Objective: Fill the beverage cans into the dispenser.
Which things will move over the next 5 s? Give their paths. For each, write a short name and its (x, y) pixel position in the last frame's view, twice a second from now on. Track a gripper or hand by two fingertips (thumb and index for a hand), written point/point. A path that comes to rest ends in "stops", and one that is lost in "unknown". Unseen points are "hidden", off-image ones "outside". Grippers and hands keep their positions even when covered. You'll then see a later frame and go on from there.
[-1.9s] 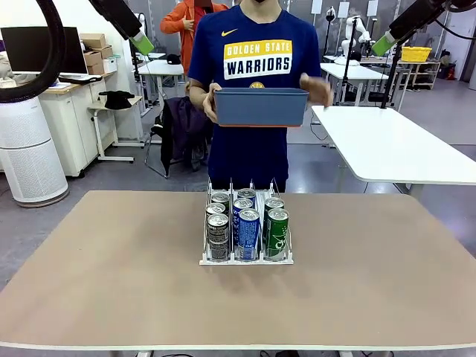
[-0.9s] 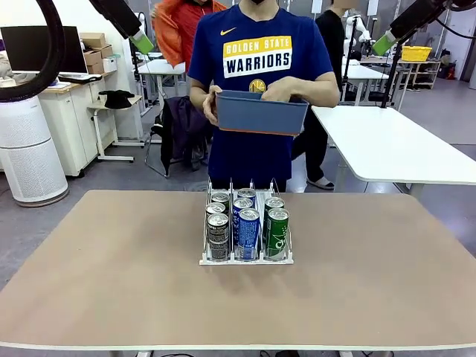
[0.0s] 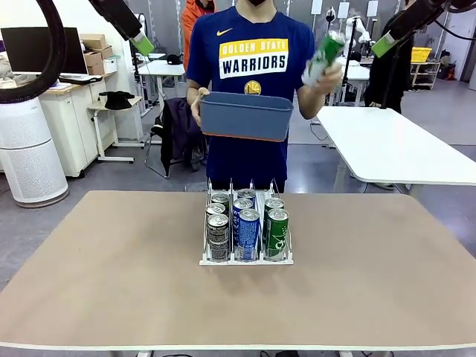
green and white beverage can: (324, 59) (323, 66) (324, 73) (334, 80) (340, 83) (338, 86) (338, 89) (339, 89) (341, 90) stops
blue-gray plastic bin: (245, 117) (231, 121) (221, 120) (227, 119) (235, 118) stops
hand on the left: (208, 93)/(201, 117) (194, 97)/(185, 118) (184, 97)/(174, 118) (192, 95)/(180, 113) (201, 94)/(188, 113) (202, 94)/(190, 113) stops
hand on the right: (319, 63)/(327, 69) (311, 66)/(326, 77) (309, 69)/(326, 85) (320, 74)/(336, 94) (326, 77)/(341, 98) (324, 79)/(339, 100) (324, 80)/(338, 103) (325, 81)/(340, 104) (327, 83)/(342, 104) stops
robot's right gripper: (395, 42)/(377, 51) (395, 42)/(377, 51) (395, 42)/(377, 51) (395, 42)/(377, 51) (395, 42)/(377, 51) (395, 42)/(377, 51) (396, 45)/(378, 53) (390, 53)/(372, 59) (382, 63)/(365, 69) (374, 70)/(357, 77) (365, 73)/(349, 80)

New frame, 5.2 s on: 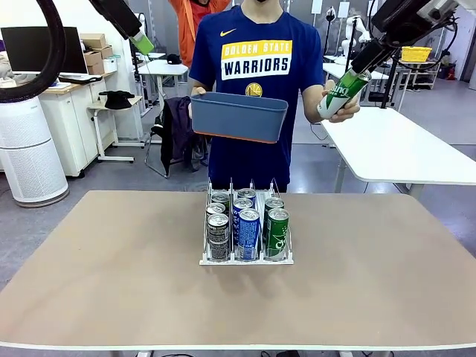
blue-gray plastic bin: (239, 118) (239, 117) (239, 115) (238, 116) (238, 117) (238, 117) (238, 116) (238, 116) (235, 120) (241, 114) (250, 113)
hand on the left: (205, 92)/(192, 112) (205, 91)/(192, 111) (206, 91)/(192, 110) (204, 91)/(191, 110) (204, 91)/(191, 111) (204, 91)/(190, 111) (203, 91)/(190, 111) (202, 91)/(190, 112) (196, 95)/(187, 122) (201, 91)/(193, 119) (211, 91)/(204, 119)
hand on the right: (329, 84)/(344, 106) (329, 84)/(344, 105) (328, 84)/(344, 105) (327, 86)/(343, 107) (327, 87)/(343, 109) (327, 87)/(344, 109) (324, 85)/(356, 112) (321, 83)/(367, 115) (332, 84)/(376, 117) (330, 85)/(362, 119) (298, 93)/(309, 121)
robot's right gripper: (361, 75)/(345, 82) (356, 80)/(340, 87) (346, 87)/(342, 88) (344, 89)/(343, 89) (350, 89)/(340, 92) (350, 88)/(340, 92) (350, 88)/(340, 92) (350, 89)/(340, 93) (350, 89)/(340, 93) (350, 90)/(340, 93) (352, 84)/(343, 89)

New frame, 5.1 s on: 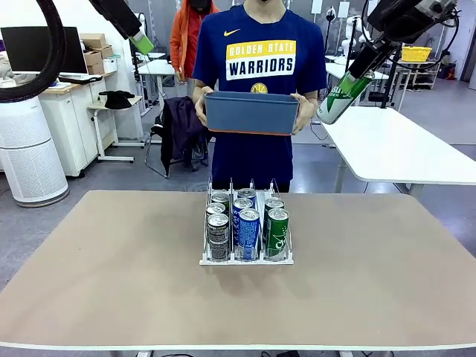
green and white beverage can: (345, 94) (344, 99) (344, 103) (346, 132) (351, 169) (349, 183) (345, 192) (320, 206) (306, 216) (303, 222) (300, 225)
robot's right gripper: (353, 85)/(344, 89) (353, 87)/(344, 91) (353, 90)/(342, 93) (357, 123)/(342, 126) (364, 162)/(346, 166) (361, 178)/(345, 181) (355, 183)/(339, 188) (332, 200)/(317, 208) (314, 208)/(299, 218) (315, 206)/(300, 215) (312, 220)/(297, 230)

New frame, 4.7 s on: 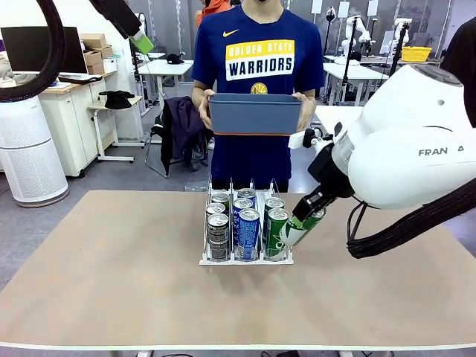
green and white beverage can: (303, 224) (299, 226) (295, 229) (289, 229) (282, 229) (277, 229) (277, 231) stops
green and white beverage can: (277, 234) (274, 232) (271, 230) (271, 226) (270, 222) stops
green and white beverage can: (273, 222) (273, 220) (272, 219) (273, 215) (272, 212) stops
robot's right gripper: (313, 212)/(298, 222) (311, 223)/(296, 233) (305, 216)/(291, 225) (297, 216)/(282, 225) (289, 214)/(274, 223) (284, 217)/(271, 226) (285, 222)/(271, 232) (287, 215)/(267, 230) (290, 201)/(269, 215) (293, 185)/(276, 201) (299, 182)/(283, 197)

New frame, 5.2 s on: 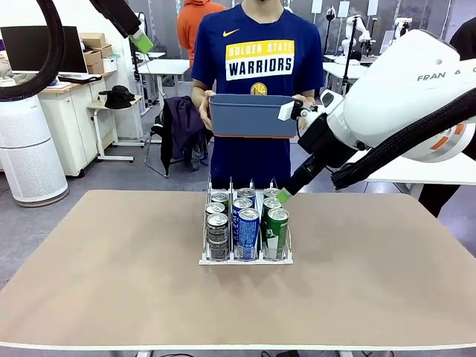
robot's right gripper: (299, 182)/(282, 197) (299, 182)/(282, 198) (308, 160)/(295, 174) (318, 107)/(310, 116) (329, 69)/(319, 76) (336, 46)/(327, 51) (334, 48)/(324, 54) stops

